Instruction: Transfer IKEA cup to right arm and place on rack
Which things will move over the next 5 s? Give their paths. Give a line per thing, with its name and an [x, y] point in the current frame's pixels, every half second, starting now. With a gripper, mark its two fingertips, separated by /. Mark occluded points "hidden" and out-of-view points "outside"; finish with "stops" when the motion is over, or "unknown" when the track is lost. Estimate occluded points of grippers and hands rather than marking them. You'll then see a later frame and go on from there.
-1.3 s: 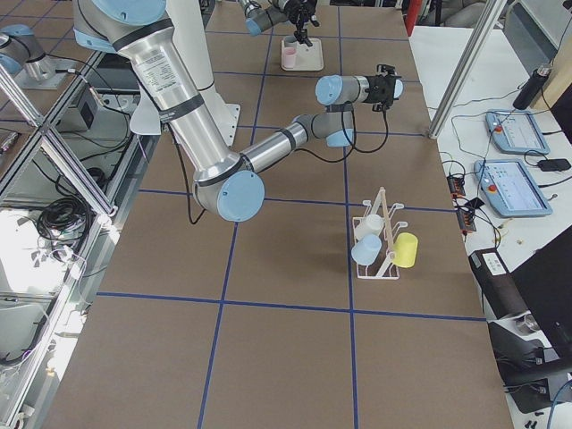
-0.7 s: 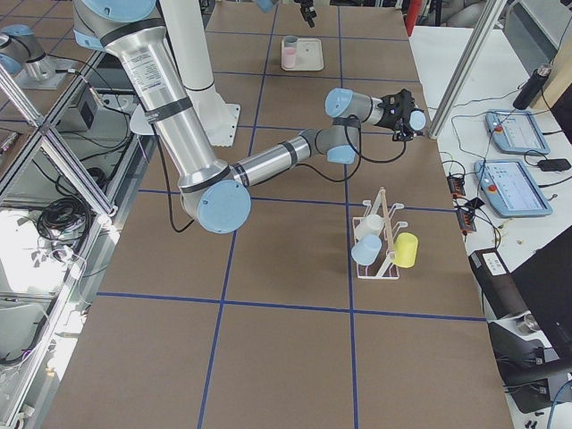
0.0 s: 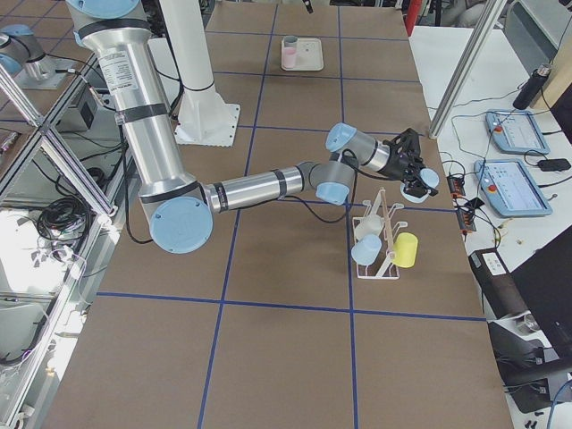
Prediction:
light blue cup: [420, 184] [415, 193] [411, 202] [407, 210] [405, 212] [403, 214] [403, 215] [409, 210] [415, 205] [413, 204] [410, 204]
robot's right gripper: [433, 176]/[436, 192] [430, 196]/[433, 211] [420, 199]/[422, 213] [419, 203]/[421, 217] [422, 207]/[424, 221] [420, 208]/[422, 222] [415, 210]/[417, 223] [417, 207]/[420, 220] [427, 201]/[429, 214] [436, 186]/[437, 201] [429, 187]/[428, 202]

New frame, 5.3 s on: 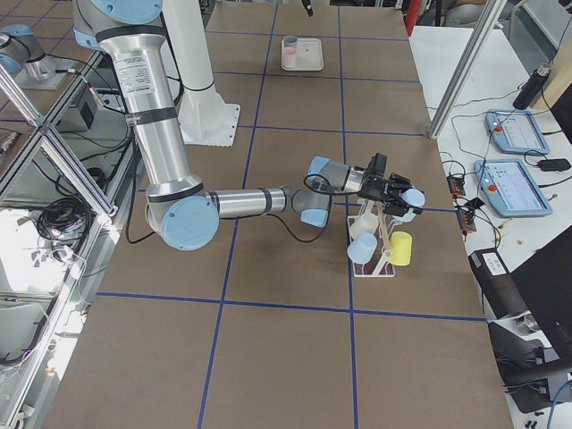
light blue cup: [408, 205] [407, 208] [405, 211] [403, 213] [401, 214] [400, 215] [401, 217] [404, 219] [404, 221] [403, 222] [401, 225]
robot's right gripper: [424, 194]/[423, 210] [419, 202]/[418, 218] [418, 203]/[417, 218] [416, 204]/[416, 219] [413, 204]/[413, 219] [413, 205]/[412, 220] [414, 209]/[413, 224] [418, 211]/[417, 226] stops

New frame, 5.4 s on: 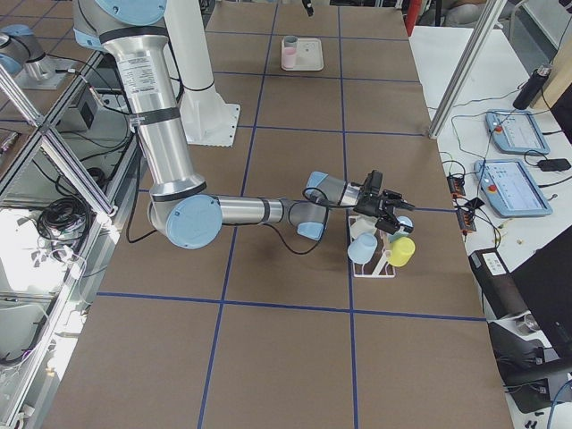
robot's left gripper: [313, 15]/[313, 12] [313, 14]/[313, 11] [312, 13]/[312, 11] [310, 12]/[308, 14] [299, 8]/[293, 15] [299, 15]/[293, 22] [300, 22]/[293, 28] [300, 23]/[293, 30] [299, 29]/[292, 35] [299, 33]/[293, 39] [296, 37]/[296, 38]
robot's right gripper: [414, 210]/[413, 230] [419, 199]/[418, 220] [436, 201]/[439, 225] [438, 182]/[444, 209] [416, 152]/[420, 180] [401, 130]/[403, 160] [396, 117]/[397, 147] stops

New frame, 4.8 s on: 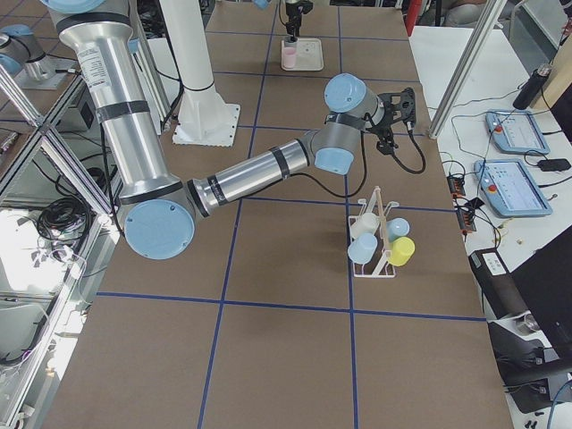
grey cup: [290, 44] [294, 40] [307, 34] [327, 26] [348, 17] [356, 16] [356, 20] [352, 26] [344, 34] [336, 43] [332, 46]
robot's left gripper: [297, 37]/[295, 39] [296, 35]/[296, 35] [313, 19]/[313, 19] [340, 7]/[340, 7] [352, 7]/[352, 7] [353, 21]/[353, 21] [352, 25]/[352, 25] [346, 31]/[347, 30] [334, 44]/[335, 44] [328, 48]/[328, 48] [321, 52]/[321, 52]
robot's right gripper: [394, 116]/[395, 146] [394, 114]/[396, 144] [395, 104]/[396, 135] [388, 95]/[386, 124] [382, 75]/[377, 104] [368, 62]/[362, 89] [347, 49]/[342, 75] [337, 42]/[332, 67] stops

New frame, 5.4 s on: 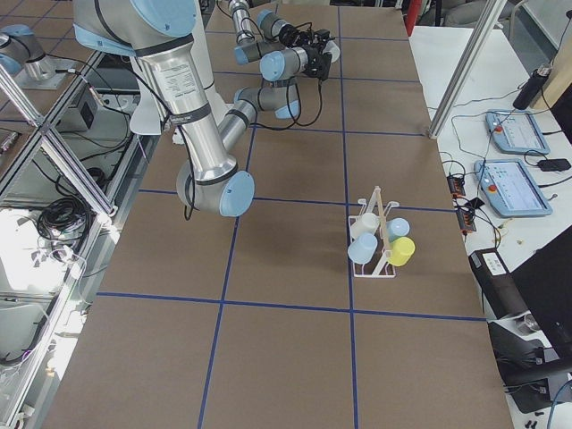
grey cup: [328, 49] [327, 50] [327, 50] [326, 50] [330, 49] [342, 53] [362, 73] [382, 102] [389, 138] [380, 175] [374, 184]
robot's left gripper: [319, 54]/[319, 53] [317, 55]/[318, 54] [316, 54]/[317, 54] [316, 54]/[317, 54] [313, 56]/[319, 46] [308, 55]/[320, 33] [306, 47]/[314, 24] [307, 46]/[312, 26] [311, 38]/[314, 23] [314, 31]/[316, 19] [314, 31]/[317, 20]
robot's right gripper: [333, 39]/[328, 63] [333, 38]/[327, 63] [333, 38]/[327, 63] [333, 40]/[328, 62] [334, 41]/[330, 59] [347, 39]/[344, 58] [367, 59]/[365, 79] [388, 92]/[387, 112] [399, 135]/[397, 152] [390, 169]/[389, 185] [381, 182]/[379, 196]

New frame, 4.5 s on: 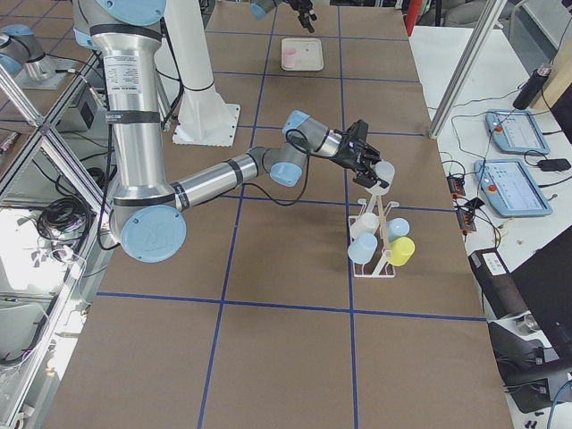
grey cup: [380, 177] [374, 184] [368, 191] [363, 198] [360, 206] stops
robot's left gripper: [314, 31]/[316, 19] [314, 31]/[317, 20] [315, 31]/[317, 20] [315, 31]/[317, 21] [315, 31]/[317, 21] [316, 29]/[318, 21] [309, 22]/[308, 23] [300, 26]/[296, 30] [295, 38]/[291, 43] [298, 43]/[295, 49] [298, 44]/[294, 50]
robot's right gripper: [390, 170]/[388, 186] [380, 182]/[379, 196] [375, 187]/[374, 201] [374, 189]/[373, 202] [373, 183]/[372, 201] [369, 165]/[370, 184] [359, 148]/[361, 169] [350, 141]/[352, 163] [341, 134]/[344, 157] [339, 127]/[341, 150] [339, 124]/[341, 147]

